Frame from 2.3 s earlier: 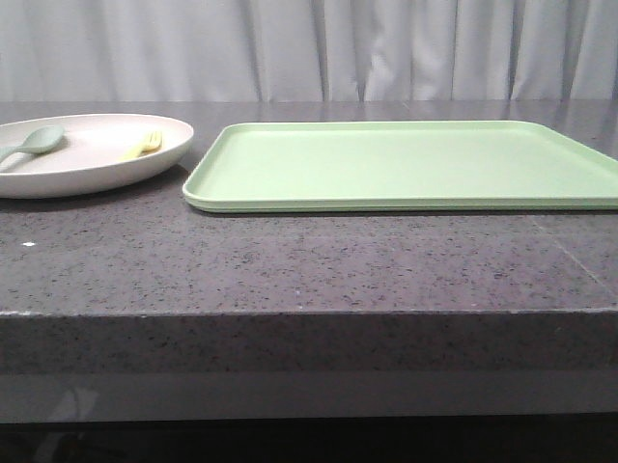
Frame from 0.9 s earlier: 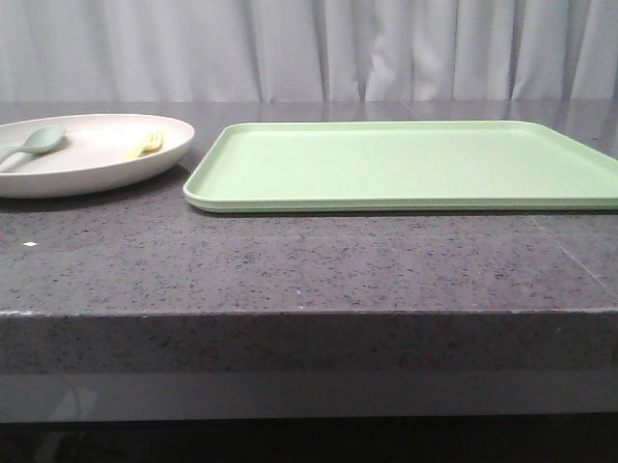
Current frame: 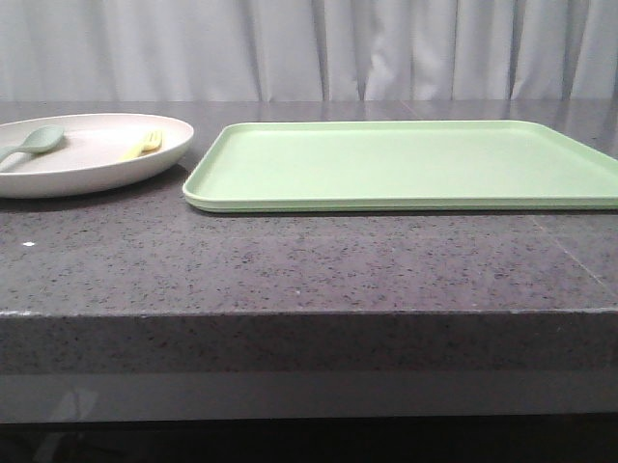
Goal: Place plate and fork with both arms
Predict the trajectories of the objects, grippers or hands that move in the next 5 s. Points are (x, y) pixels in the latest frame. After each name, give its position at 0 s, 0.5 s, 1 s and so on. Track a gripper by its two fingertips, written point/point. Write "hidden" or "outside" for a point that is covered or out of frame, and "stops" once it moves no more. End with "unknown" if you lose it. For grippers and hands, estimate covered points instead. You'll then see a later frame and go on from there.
pale pink plate: (73, 154) (73, 154) (73, 154) (73, 154) (73, 154) (73, 154) (73, 154) (88, 123) (110, 77) (132, 31) (292, 35)
yellow fork: (139, 148) (139, 148) (139, 148) (139, 148) (139, 148) (139, 148) (139, 148) (155, 115) (179, 68) (203, 20) (351, 28)
grey-green spoon: (27, 145) (27, 145) (27, 145) (27, 145) (27, 145) (27, 145) (27, 145) (43, 114) (66, 70) (90, 26) (238, 28)
robot's left gripper: outside outside outside outside outside outside outside outside outside (27, 52)/(29, 49) (202, 48)/(204, 46)

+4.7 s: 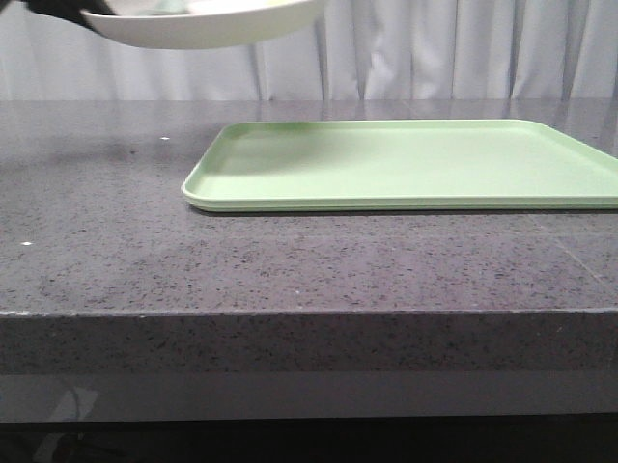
pale pink plate: (205, 16) (353, 50) (411, 131) (407, 142) (405, 147) stops
yellow fork: (272, 4) (407, 48) (458, 133) (454, 146) stops
grey-green spoon: (162, 12) (292, 42) (345, 122) (341, 131) (339, 137) stops
robot's left gripper: (110, 37)/(113, 35) (242, 63)/(245, 61) (304, 140)/(306, 138) (301, 153)/(303, 151) (287, 162)/(310, 150) (200, 52)/(238, 47) outside outside outside stops

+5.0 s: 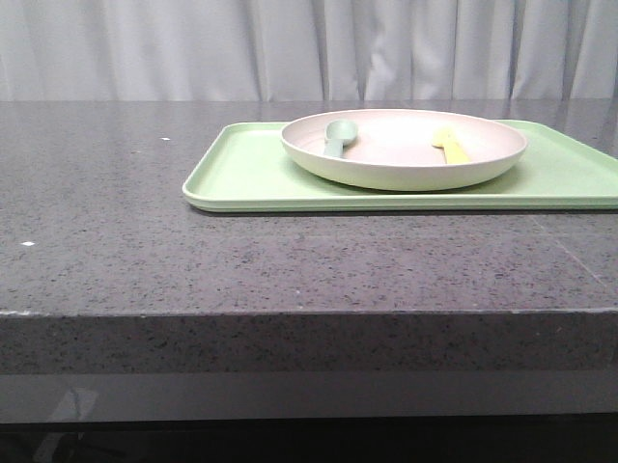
yellow fork: (452, 149) (452, 149) (452, 149) (452, 149) (452, 149) (451, 149) (449, 149) (466, 134) (532, 101) (557, 145) (559, 158)
robot's right gripper: outside outside (476, 39)/(526, 35) (470, 71)/(516, 67) (453, 115)/(496, 118) (442, 150)/(483, 153) (452, 152)/(471, 153) (458, 142)/(475, 144) (559, 86)/(578, 86) (555, 153)/(573, 154) (549, 149)/(580, 151)

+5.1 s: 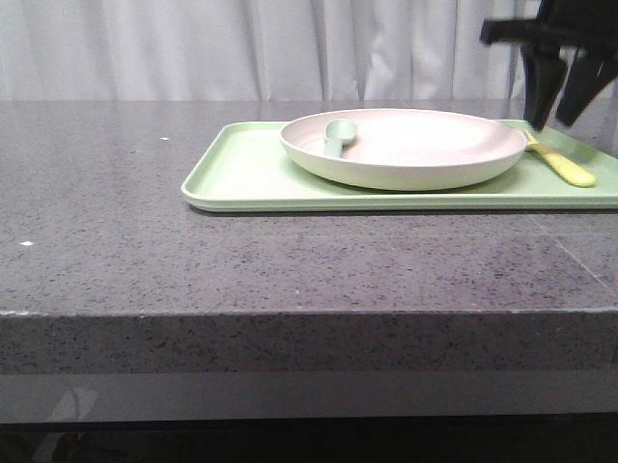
robot's right gripper: (552, 132)/(584, 134) outside outside outside outside outside outside outside stops

